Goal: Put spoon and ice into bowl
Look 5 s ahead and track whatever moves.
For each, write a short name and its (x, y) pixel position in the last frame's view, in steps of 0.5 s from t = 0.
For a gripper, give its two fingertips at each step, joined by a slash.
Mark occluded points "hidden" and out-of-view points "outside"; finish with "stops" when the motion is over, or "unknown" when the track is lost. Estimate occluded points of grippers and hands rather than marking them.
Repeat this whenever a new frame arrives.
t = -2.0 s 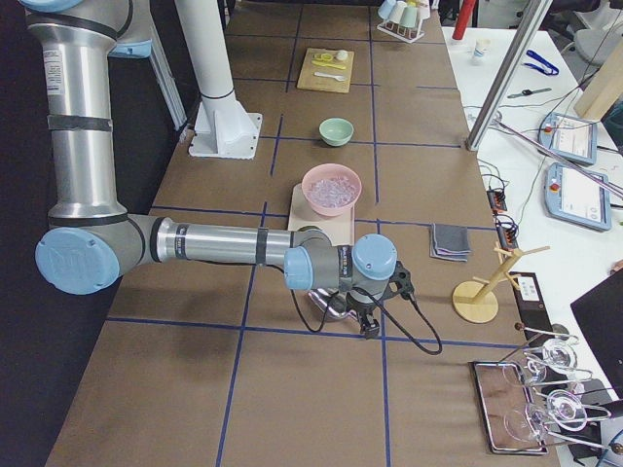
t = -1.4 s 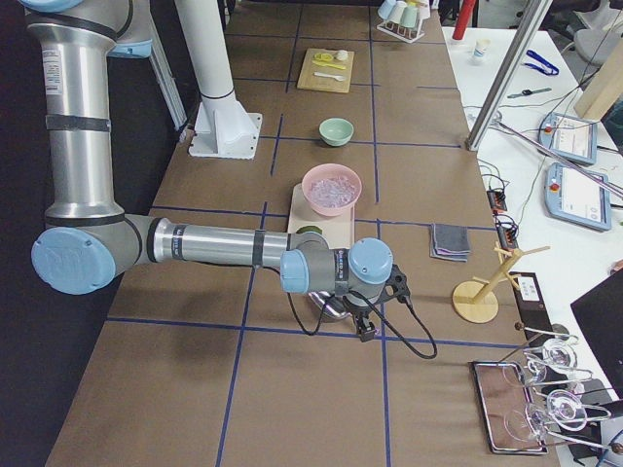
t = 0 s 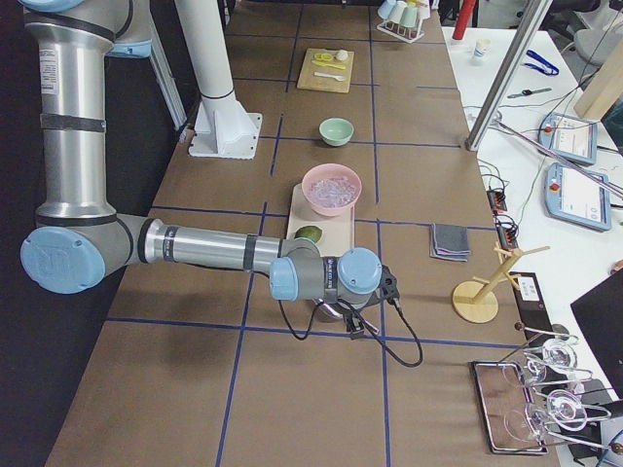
white spoon: (329, 76) (329, 76) (329, 76) (329, 76) (329, 76) (329, 76) (329, 76) (328, 86) (328, 98) (327, 110) (326, 119)
robot's left gripper: (346, 14)/(341, 18) (343, 41)/(338, 46) (335, 63)/(329, 70) (330, 70)/(323, 78) (327, 75)/(321, 82) (326, 77)/(322, 83) (325, 79)/(324, 81) (325, 78)/(324, 80) (324, 100)/(322, 102) (320, 118)/(319, 120) (322, 124)/(320, 126)

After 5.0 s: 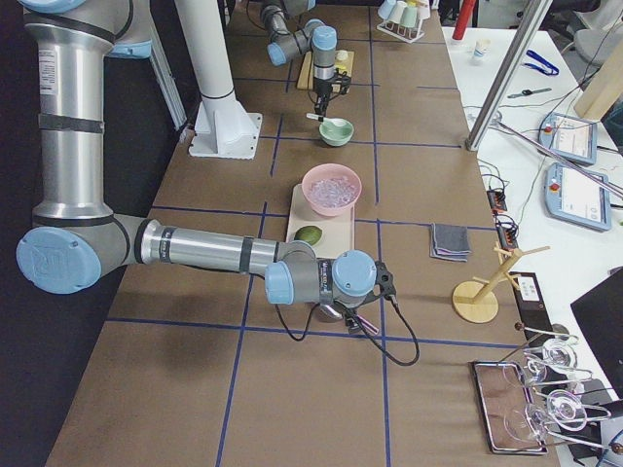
clear ice cube: (329, 197) hidden hidden hidden (329, 197) (329, 197) (329, 197) (331, 178) (333, 156) (334, 141) (333, 137)
robot's left gripper: (322, 124)/(320, 127) (324, 126)/(322, 130) (334, 118)/(330, 126) (345, 97)/(341, 104) (344, 90)/(340, 98) (344, 90)/(339, 98) (343, 91)/(339, 98) (343, 91)/(338, 98) (344, 88)/(339, 95) (338, 73)/(332, 81) (336, 65)/(331, 74)
robot's right gripper: (338, 287)/(349, 319) (341, 264)/(350, 296) (345, 229)/(351, 259) (351, 178)/(353, 204) (348, 160)/(344, 182) (341, 174)/(335, 193) (337, 180)/(331, 197) (336, 186)/(332, 197) (336, 172)/(335, 178) (338, 122)/(336, 128) (337, 114)/(335, 120)

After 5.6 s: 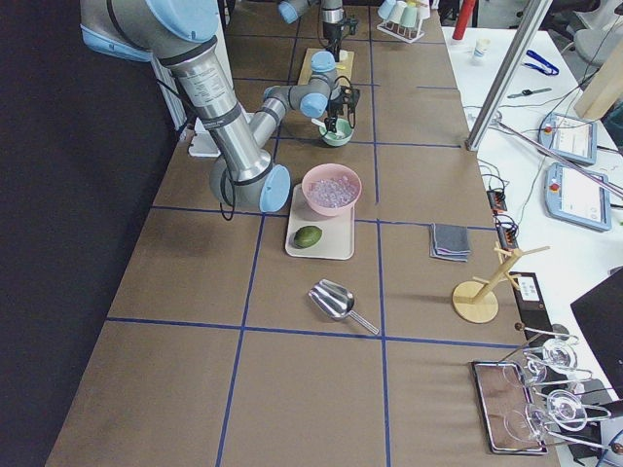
robot's left gripper: (335, 66)/(330, 74) (336, 62)/(332, 71) (344, 45)/(338, 55) (351, 12)/(343, 21) outside outside/(338, 1) stops
robot's right gripper: (340, 118)/(335, 131) (351, 118)/(343, 137) (350, 161)/(346, 185) (343, 223)/(346, 252) (339, 277)/(345, 309) (346, 270)/(351, 303) (342, 270)/(348, 302) (342, 276)/(348, 308) (341, 280)/(347, 312) stops

